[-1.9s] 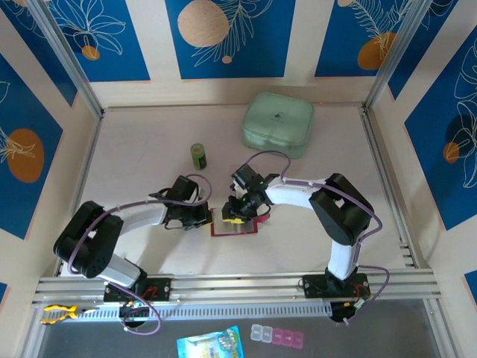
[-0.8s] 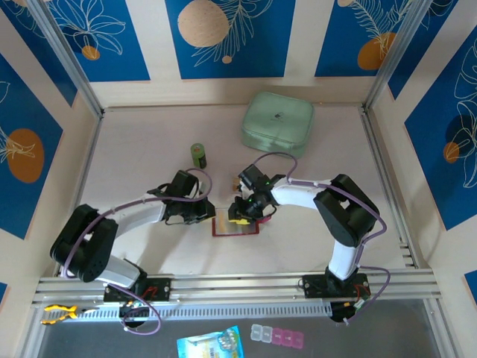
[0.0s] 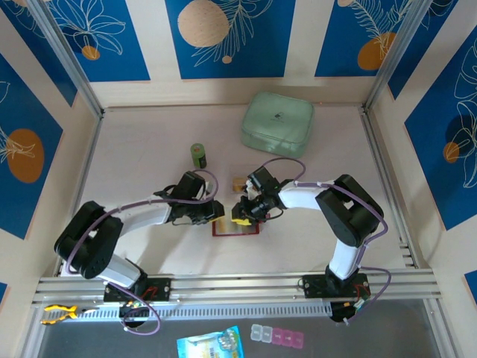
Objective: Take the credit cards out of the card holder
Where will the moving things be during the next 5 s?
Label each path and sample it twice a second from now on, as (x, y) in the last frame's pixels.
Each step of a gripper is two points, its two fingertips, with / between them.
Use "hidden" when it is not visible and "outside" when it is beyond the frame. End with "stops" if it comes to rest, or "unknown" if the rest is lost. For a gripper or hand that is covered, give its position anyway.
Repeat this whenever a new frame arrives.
robot's left gripper: (220, 217)/(224, 215) (222, 220)/(226, 219) (224, 220)/(227, 218) (231, 212)/(239, 209) (242, 212)/(251, 209) (242, 214)/(252, 210) (237, 212)/(245, 209) (218, 214)/(222, 212) (215, 221)/(217, 221) stops
robot's right gripper: (233, 219)/(239, 221) (233, 219)/(238, 221) (235, 216)/(240, 218) (245, 204)/(251, 207) (256, 203)/(262, 206) (258, 203)/(264, 207) (253, 208)/(259, 212) (239, 211)/(243, 213) (234, 217)/(238, 218) stops

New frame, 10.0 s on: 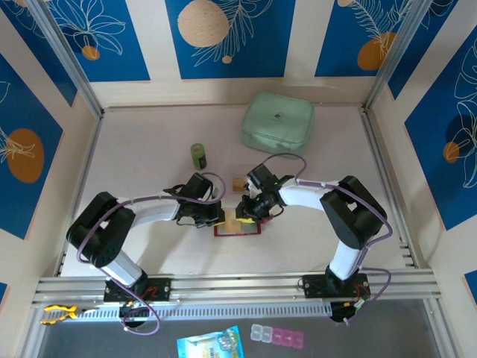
gold credit card: (233, 221) (233, 221) (233, 221) (238, 220) (242, 219) (243, 219) (242, 219) (244, 207) (246, 188) (247, 178) (246, 182)
robot's left gripper: (224, 222)/(224, 221) (224, 222)/(224, 222) (224, 222)/(224, 222) (224, 222)/(224, 222) (224, 222)/(224, 222) (224, 222)/(224, 222) (224, 222)/(224, 222) (223, 222)/(223, 222) (221, 216)/(222, 216) (207, 218)/(209, 217) (204, 216)/(206, 215)
robot's right gripper: (238, 218)/(243, 219) (238, 220)/(241, 222) (238, 219)/(241, 220) (244, 216)/(245, 217) (249, 215)/(250, 216) (247, 216)/(249, 216) (246, 216)/(248, 217) (250, 205)/(250, 205) (258, 181)/(258, 180) (251, 172)/(251, 172) (251, 178)/(251, 175)

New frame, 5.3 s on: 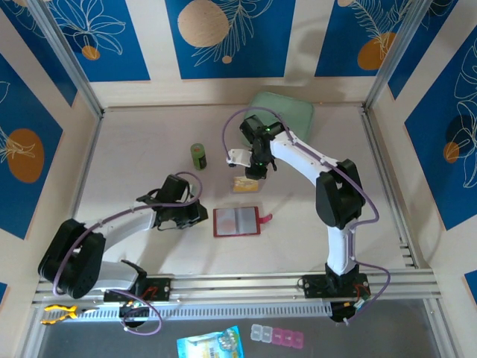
robot's left gripper: (204, 218)/(207, 217) (213, 216)/(214, 216) (216, 219)/(217, 219) (216, 220)/(217, 220) (215, 220)/(216, 220) (215, 221)/(215, 221) (214, 222)/(214, 222) (214, 222)/(214, 222) (214, 222)/(214, 222) (213, 221)/(214, 221) (216, 216)/(218, 215)
robot's right gripper: (252, 177)/(252, 173) (247, 176)/(249, 174) (244, 199)/(246, 199) (235, 207)/(237, 208) (232, 212)/(234, 212) (230, 215)/(233, 216) (226, 219)/(231, 220) (226, 219)/(232, 220) (230, 218)/(235, 219) (233, 218)/(238, 219) (234, 219)/(239, 220)

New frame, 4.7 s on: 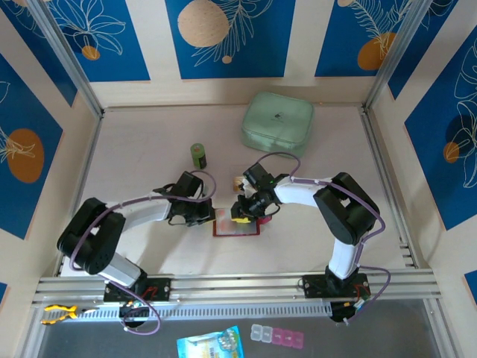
robot's left gripper: (214, 219)/(214, 219) (219, 217)/(222, 216) (223, 218)/(227, 217) (224, 221)/(228, 219) (226, 220)/(230, 218) (237, 215)/(244, 212) (246, 217)/(256, 214) (247, 216)/(256, 213) (231, 214)/(237, 212) (218, 217)/(219, 217) (216, 223)/(217, 223)
robot's right gripper: (234, 218)/(239, 220) (234, 219)/(239, 220) (235, 220)/(238, 222) (234, 220)/(238, 221) (236, 212)/(240, 213) (251, 199)/(256, 201) (261, 197)/(268, 200) (261, 201)/(268, 203) (250, 211)/(255, 212) (236, 215)/(240, 217) (233, 216)/(237, 217)

